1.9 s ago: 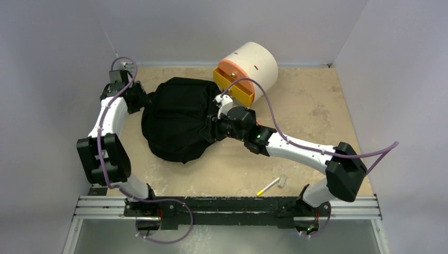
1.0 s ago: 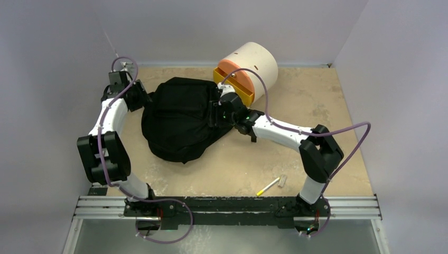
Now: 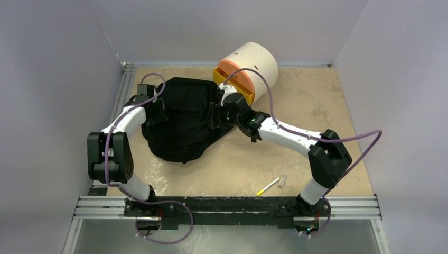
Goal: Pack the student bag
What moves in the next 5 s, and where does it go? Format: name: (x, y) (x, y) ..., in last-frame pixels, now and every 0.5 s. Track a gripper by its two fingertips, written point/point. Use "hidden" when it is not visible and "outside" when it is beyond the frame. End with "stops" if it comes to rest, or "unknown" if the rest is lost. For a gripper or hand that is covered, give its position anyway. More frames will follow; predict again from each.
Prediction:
black backpack: (182, 119) (182, 119) (182, 119) (182, 119) (193, 124) (198, 127) (203, 130) (204, 130) (198, 126) (194, 123) (194, 123)
robot's left gripper: (158, 123)/(167, 120) (166, 128)/(170, 126) (162, 120)/(169, 118) (158, 121)/(165, 119) (158, 125)/(166, 123) (157, 139)/(168, 134) (166, 142)/(176, 137) (168, 136)/(169, 136) (163, 117)/(164, 116) (168, 100)/(178, 98) (213, 132)/(221, 136)
robot's right gripper: (207, 121)/(218, 119) (210, 124)/(221, 121) (205, 125)/(219, 129) (207, 140)/(209, 142) (226, 139)/(226, 139) (246, 138)/(249, 138) (238, 125)/(248, 124) (233, 122)/(242, 120) (235, 122)/(245, 121) (233, 130)/(242, 129) (232, 132)/(241, 131)

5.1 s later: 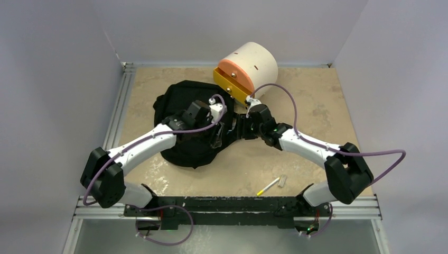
robot's left gripper: (214, 140)/(221, 144) (210, 141)/(217, 145) (212, 142)/(219, 147) (207, 144)/(214, 149) (206, 142)/(207, 142) (201, 132)/(202, 132) (201, 130)/(202, 130) (202, 129)/(203, 129) (203, 129)/(204, 130) stops
robot's right gripper: (232, 133)/(241, 133) (232, 133)/(241, 132) (232, 132)/(241, 131) (233, 133)/(242, 132) (233, 133)/(242, 133) (230, 133)/(237, 133) (209, 137)/(213, 137) (209, 140)/(214, 141) (211, 143)/(219, 144) (212, 137)/(221, 139) (216, 134)/(219, 135)

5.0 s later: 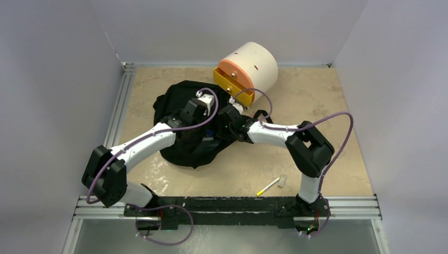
robot's left gripper: (206, 130)/(207, 130) (210, 133)/(212, 133) (213, 121)/(223, 124) (218, 119)/(227, 121) (222, 123)/(223, 123) (223, 124)/(224, 124) (222, 123)/(226, 124) (215, 116)/(222, 117) (199, 143)/(206, 144) (199, 166)/(205, 167) (203, 153)/(209, 153)
robot's right gripper: (216, 134)/(218, 134) (221, 133)/(221, 133) (222, 134)/(222, 134) (221, 134)/(221, 134) (219, 135)/(219, 135) (207, 146)/(207, 146) (202, 152)/(204, 151) (215, 136)/(223, 135) (218, 139)/(229, 141) (214, 145)/(223, 147) (213, 144)/(223, 146)

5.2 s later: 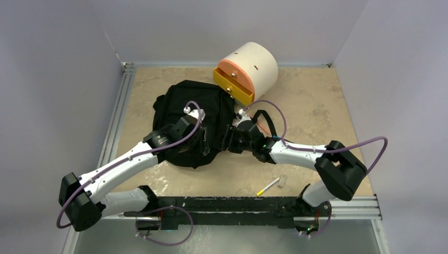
robot's left gripper: (202, 150)/(209, 150) (198, 161)/(205, 161) (200, 161)/(207, 162) (205, 161)/(207, 161) (205, 157)/(206, 157) (198, 151)/(199, 151) (196, 157)/(199, 157) (200, 159)/(204, 160) (202, 163)/(205, 163) stops

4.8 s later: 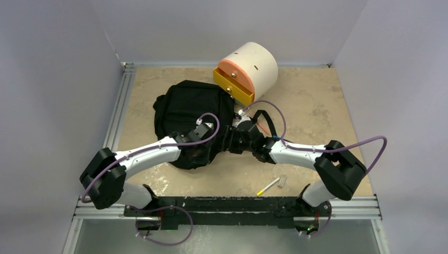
robot's left gripper: (204, 162)/(208, 162) (204, 159)/(205, 159) (196, 156)/(197, 156) (194, 160)/(195, 160) (201, 161)/(204, 161) (203, 159)/(206, 160) (205, 159)/(209, 159) (206, 161)/(211, 161) (205, 162)/(209, 162) (205, 160)/(206, 160) (195, 157)/(196, 157)

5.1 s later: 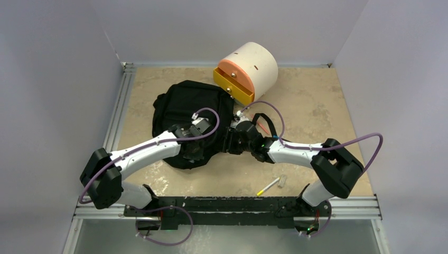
robot's right gripper: (216, 148)/(222, 149) (212, 143)/(220, 145) (206, 143)/(211, 144) (213, 139)/(213, 139) (224, 136)/(224, 136) (231, 132)/(231, 132) (231, 128)/(237, 131) (243, 122)/(261, 128) (226, 129)/(239, 138) (206, 143)/(219, 151) (214, 148)/(214, 148)

